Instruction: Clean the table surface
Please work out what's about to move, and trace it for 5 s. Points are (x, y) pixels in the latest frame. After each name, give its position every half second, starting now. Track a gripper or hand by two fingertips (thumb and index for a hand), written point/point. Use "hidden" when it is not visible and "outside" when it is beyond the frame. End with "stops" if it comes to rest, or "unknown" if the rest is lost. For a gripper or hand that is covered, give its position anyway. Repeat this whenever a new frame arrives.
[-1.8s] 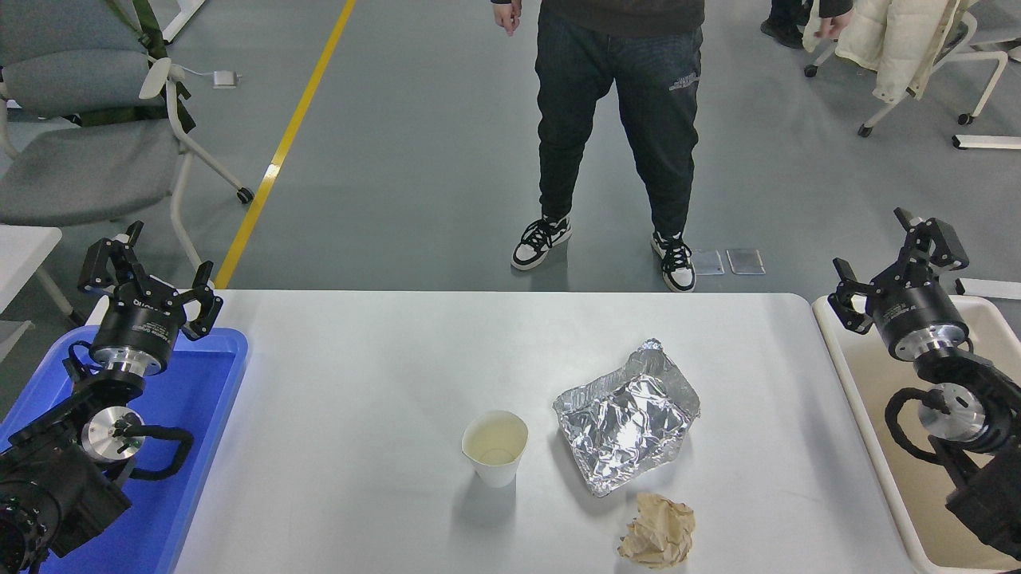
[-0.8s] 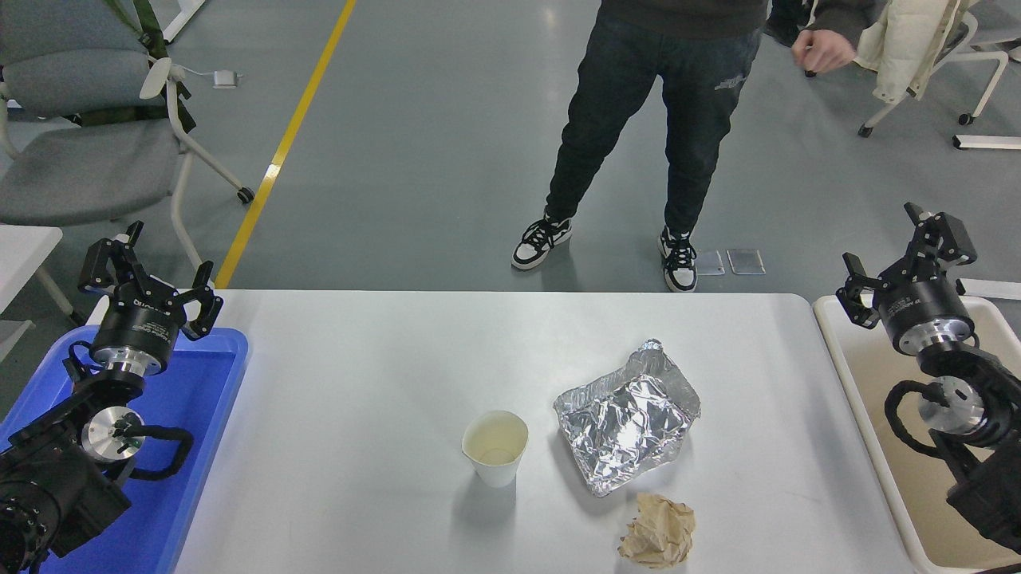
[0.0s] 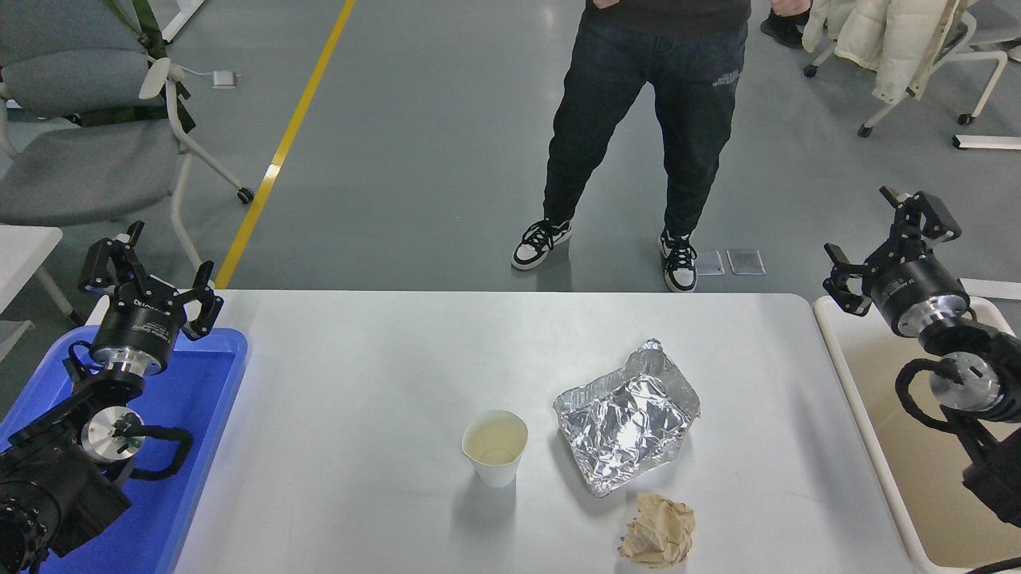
white paper cup: (495, 446) (495, 446) (495, 446) (495, 446) (495, 446) (495, 446) (495, 446) (488, 441) (479, 422) (496, 341) (524, 268)
robot's right gripper: (889, 192)/(835, 243) (817, 150)/(779, 215) (665, 180)/(669, 245) (503, 292)/(556, 306) (480, 401)/(536, 372) (475, 433)/(528, 399) (497, 436)/(533, 414) (501, 427)/(501, 427) (490, 418)/(490, 418) (503, 326)/(503, 326) (540, 250)/(540, 250)

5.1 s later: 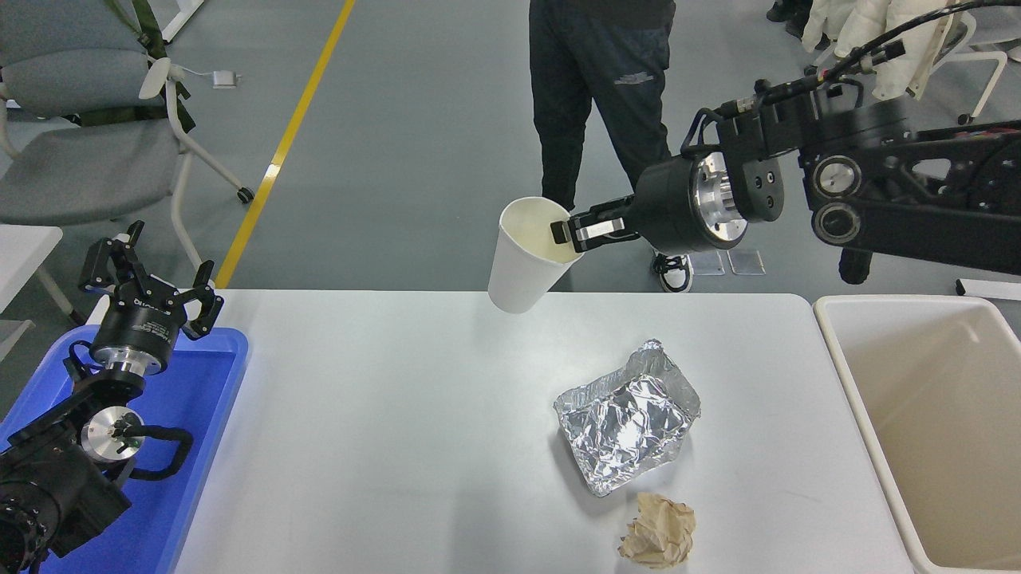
white paper cup: (531, 254) (628, 230) (781, 213) (949, 262) (1009, 348) (1015, 412) (996, 427) hidden hidden hidden hidden
left hand: outside outside outside outside outside (498, 2)/(493, 8) (687, 29)/(675, 40) outside outside (635, 51)/(617, 56) (536, 22)/(520, 28)
right hand: outside outside outside (719, 97)/(735, 108) (617, 72)/(629, 81) (796, 88)/(807, 97) (782, 51)/(790, 58) (838, 30)/(848, 36) (834, 21)/(845, 26) (720, 36)/(733, 40) outside
robot's right gripper: (546, 237)/(546, 237) (610, 214)/(610, 214) (799, 192)/(799, 192) (1014, 246)/(1014, 246) outside outside outside (1003, 419)/outside (1003, 409)/outside (1018, 377)/outside (982, 311)/(941, 363)

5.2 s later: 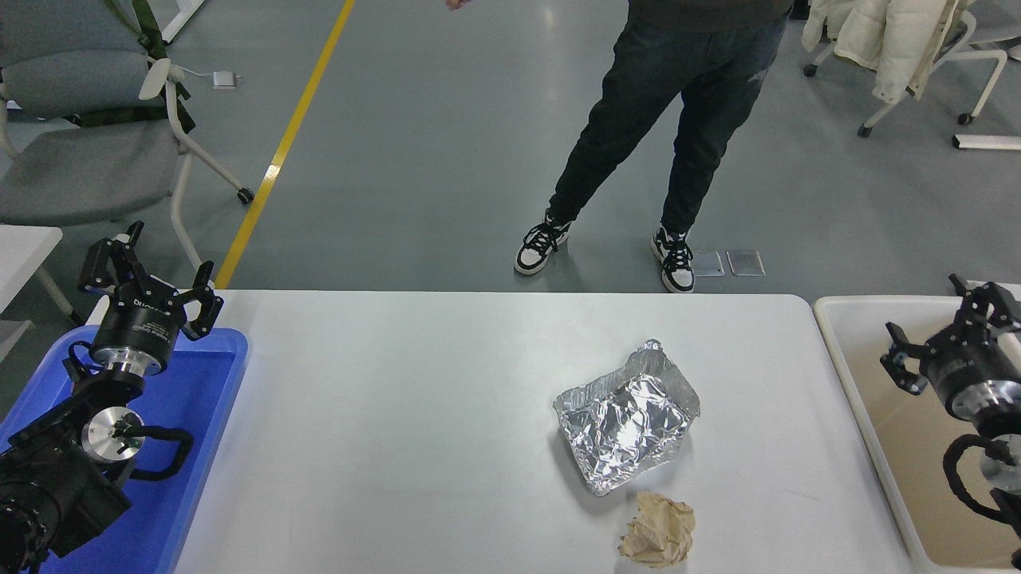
aluminum foil tray: (627, 418) (627, 418) (627, 418) (627, 418) (627, 418) (627, 418) (627, 418) (627, 418) (627, 418) (623, 394) (641, 349)
left hand: (466, 2)/(451, 8) outside (429, 10)/(418, 15) (368, 2)/(356, 5) outside outside outside outside (538, 22)/(526, 33) outside (461, 11)/(450, 19)
right hand: outside outside outside (863, 18)/(877, 24) outside outside outside (981, 8)/(995, 15) (823, 30)/(834, 38) outside (670, 14)/(683, 24)
robot's right gripper: (961, 280)/(903, 325) (926, 246)/(858, 283) (903, 232)/(836, 268) (832, 215)/(783, 265) (677, 262)/(683, 315) (642, 282)/(687, 303) (651, 357)/(702, 346) (652, 395)/(702, 381) (667, 404)/(667, 404) (667, 406)/(667, 406) (678, 381)/(678, 381)

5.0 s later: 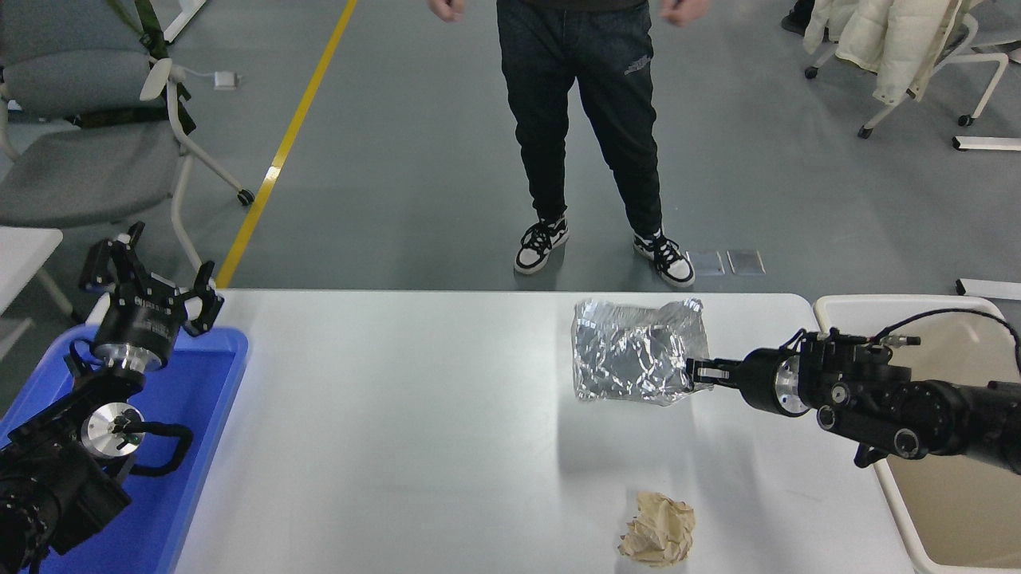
aluminum foil tray: (640, 351) (674, 272) (706, 231) (807, 223) (948, 220) (1004, 273) (1014, 365) (975, 411) (959, 405) hidden hidden
left hand: (461, 11)/(450, 19) outside outside (633, 14)/(619, 22) (474, 0)/(469, 3) outside (490, 8)/(481, 16) (505, 13)/(499, 23) (584, 54)/(576, 62) (567, 56)/(557, 62) (559, 53)/(551, 60)
right hand: (665, 14)/(678, 24) (872, 2)/(883, 7) outside (927, 11)/(938, 19) outside outside outside outside outside outside outside
robot's right gripper: (677, 382)/(677, 382) (712, 299)/(712, 299) (745, 257)/(745, 257) (831, 251)/(831, 251) (996, 274)/(996, 274) outside outside (1002, 483)/(1002, 483) (982, 475)/(983, 477) (978, 432)/(1003, 494) (991, 396)/(980, 456)

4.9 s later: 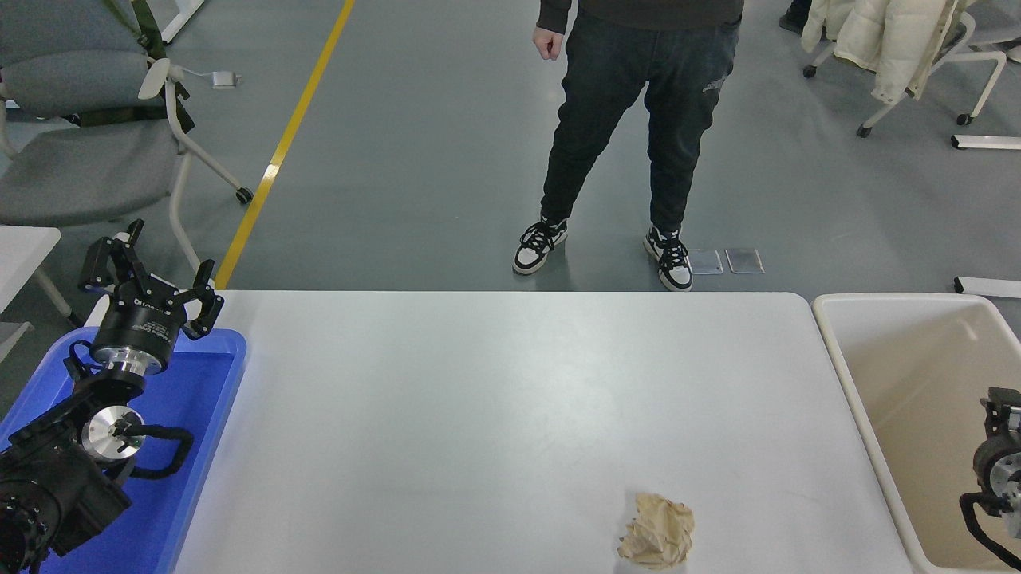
left hand: (558, 53)/(550, 61) (562, 53)/(554, 59) (571, 53)/(561, 59) (572, 53)/(563, 59) (576, 56)/(566, 62) (609, 68)/(600, 75) (586, 61)/(576, 67) (573, 54)/(563, 61) (581, 53)/(571, 59) (587, 59)/(577, 65) (660, 91)/(649, 101)
robot's right gripper: (996, 408)/(1002, 471) (963, 323)/(914, 370) (897, 209)/(835, 253) (859, 204)/(803, 247) (799, 207)/(760, 260) (733, 249)/(730, 309) (675, 306)/(707, 354) (659, 360)/(716, 377) (641, 422)/(701, 408) (604, 510)/(656, 476) (609, 541)/(650, 493)

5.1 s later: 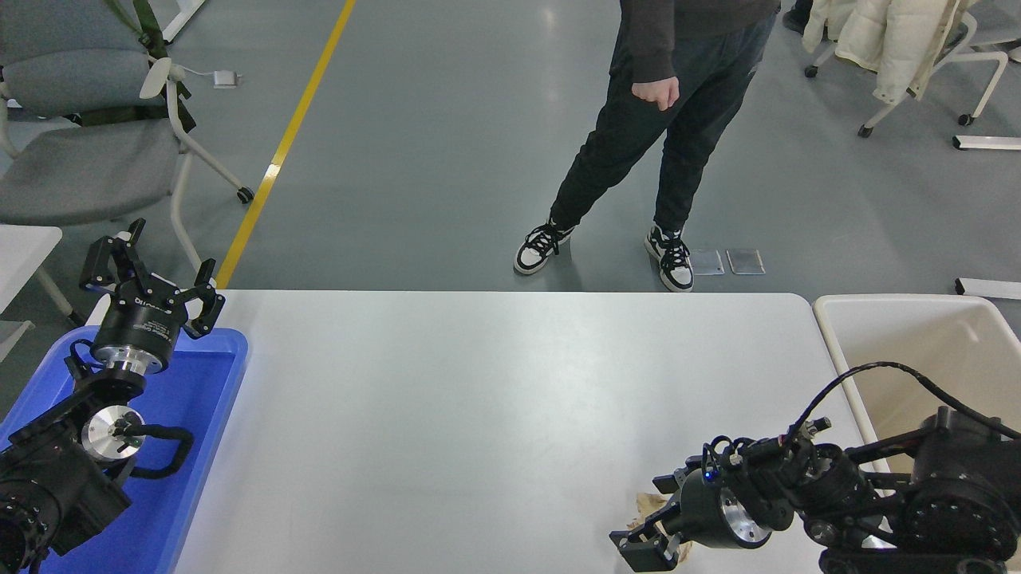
crumpled brown paper: (657, 531) (657, 531) (657, 531) (657, 531) (657, 541) (662, 545) (656, 512) (662, 427) (701, 317) (759, 211) (909, 121)
left hand: (675, 97)/(664, 108) (649, 87)/(638, 97) (608, 76)/(597, 85) (607, 58)/(597, 64) (546, 69)/(538, 75) (503, 78)/(493, 84) (502, 66)/(492, 73) (501, 60)/(491, 66) (517, 69)/(508, 76) (545, 84)/(536, 91) (583, 60)/(573, 66)
right hand: outside outside outside (824, 94)/(834, 102) (653, 70)/(660, 78) (684, 69)/(694, 75) (658, 74)/(665, 81) (665, 72)/(672, 79) (689, 56)/(695, 63) (707, 42)/(712, 48) outside
robot's right gripper: (610, 545)/(649, 495) (612, 555)/(646, 500) (614, 552)/(646, 495) (618, 563)/(648, 505) (629, 572)/(650, 523) (641, 556)/(641, 556) (627, 535)/(627, 535) (630, 448)/(630, 448) (646, 334)/(646, 334) (708, 211)/(708, 211) (875, 100)/(875, 100)

